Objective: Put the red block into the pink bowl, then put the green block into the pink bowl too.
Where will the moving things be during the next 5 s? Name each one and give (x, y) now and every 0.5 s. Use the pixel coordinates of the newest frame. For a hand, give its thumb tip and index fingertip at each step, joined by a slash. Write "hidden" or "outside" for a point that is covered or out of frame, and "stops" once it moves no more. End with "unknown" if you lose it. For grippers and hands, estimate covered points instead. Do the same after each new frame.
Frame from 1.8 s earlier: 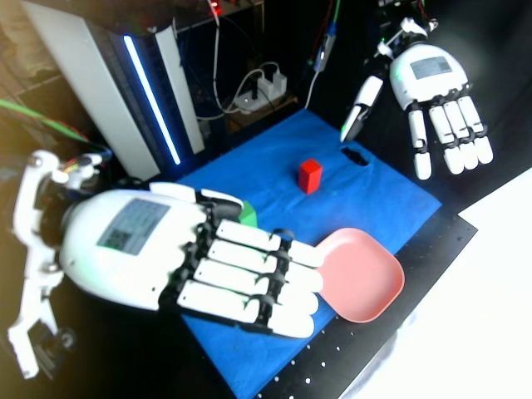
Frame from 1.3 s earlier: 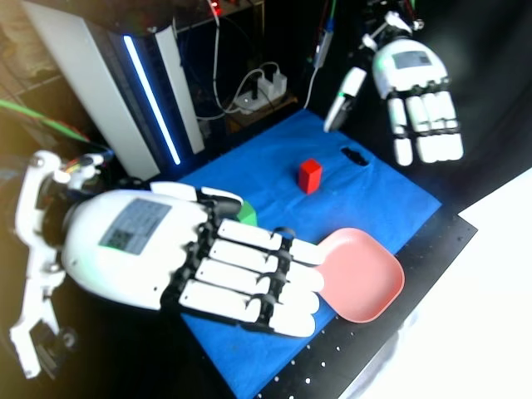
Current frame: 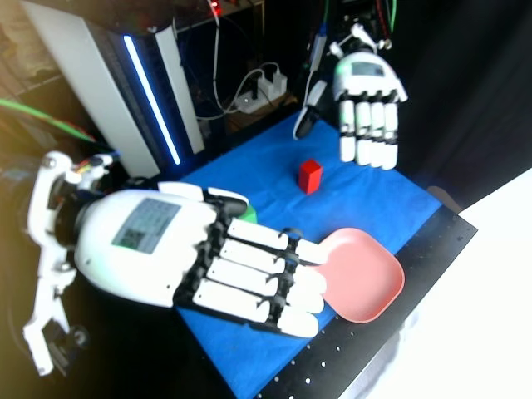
red block: (310, 176) (310, 176) (310, 176) (310, 176) (310, 176) (308, 175) (310, 175) (342, 175) (380, 177) (383, 206) (392, 228)
left robot hand: (249, 204)/(327, 256) (250, 203)/(327, 260) (249, 200)/(327, 260) (251, 202)/(328, 263) (254, 204)/(331, 265) (255, 203)/(332, 265) (256, 202)/(332, 264) (260, 199)/(338, 260) (270, 193)/(351, 247) (281, 187)/(361, 232) (292, 175)/(372, 210)
right robot hand: (297, 138)/(347, 161) (297, 148)/(339, 176) (294, 154)/(336, 186) (290, 157)/(324, 190) (288, 161)/(313, 193) (295, 170)/(305, 180) (298, 171)/(307, 182) (325, 170)/(337, 180) (359, 174)/(375, 183) (363, 202)/(379, 215) (371, 220)/(389, 238)

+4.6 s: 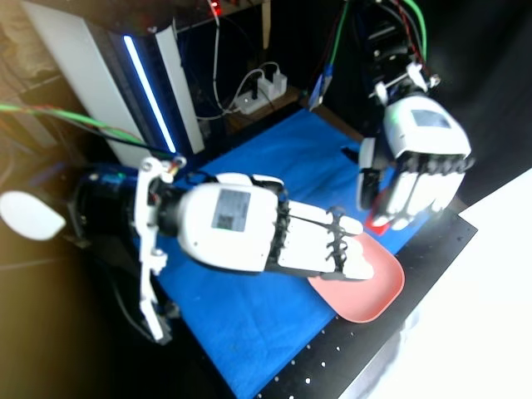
red block: (382, 213) (394, 232) (395, 249) (383, 260) (374, 265) (368, 268) stops
left robot hand: (283, 186)/(362, 229) (294, 172)/(375, 205) (300, 163)/(382, 190) (300, 161)/(382, 187) (298, 160)/(382, 187) (296, 159)/(381, 187) (293, 159)/(379, 188) (290, 158)/(377, 188) (264, 164)/(349, 194) (231, 171)/(311, 198) (229, 172)/(308, 195)
right robot hand: (362, 209)/(378, 223) (373, 223)/(391, 242) (375, 239)/(394, 259) (365, 252)/(386, 274) (359, 254)/(391, 295) (361, 248)/(413, 299) (376, 230)/(460, 276) (391, 212)/(508, 253) (400, 179)/(519, 204) (403, 144)/(506, 152) (395, 146)/(497, 155)

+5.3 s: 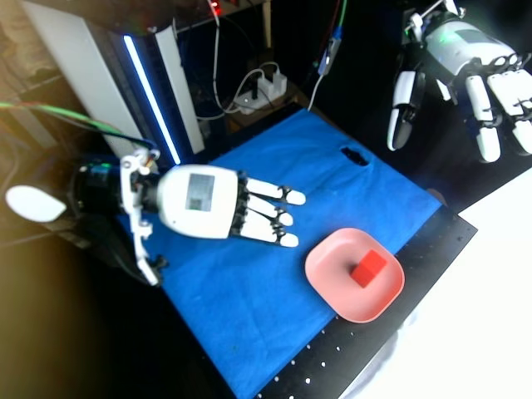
left robot hand: (226, 180)/(305, 199) (230, 198)/(271, 212) (232, 204)/(261, 215) (243, 212)/(271, 222) (259, 222)/(288, 231) (287, 236)/(316, 246) (315, 251)/(344, 260) (343, 254)/(370, 263) (351, 254)/(378, 262) (353, 255)/(382, 261) (356, 246)/(408, 260)
right robot hand: (392, 149)/(491, 160) (391, 151)/(487, 163) (389, 153)/(491, 164) (372, 159)/(466, 177) (354, 165)/(437, 191) (344, 166)/(414, 189) (334, 167)/(390, 187) (321, 165)/(375, 178) (314, 163)/(367, 174) (309, 161)/(360, 170) (308, 160)/(360, 168)

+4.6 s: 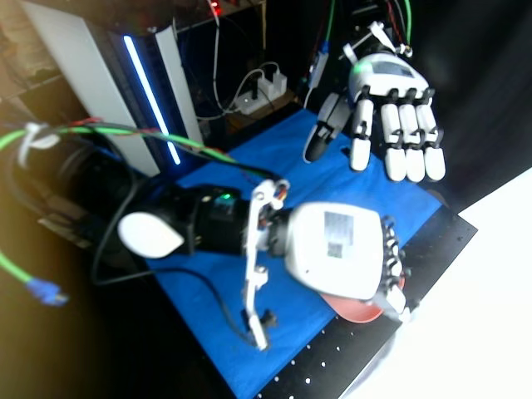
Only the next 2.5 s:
left robot hand: (353, 255)/(382, 261) (357, 244)/(414, 260) (359, 229)/(440, 258) (354, 204)/(444, 254) (332, 190)/(438, 245) (293, 183)/(412, 239)
right robot hand: (308, 160)/(358, 170) (308, 160)/(360, 168) (312, 160)/(370, 169) (328, 163)/(408, 177) (337, 159)/(429, 171) (353, 147)/(456, 143)

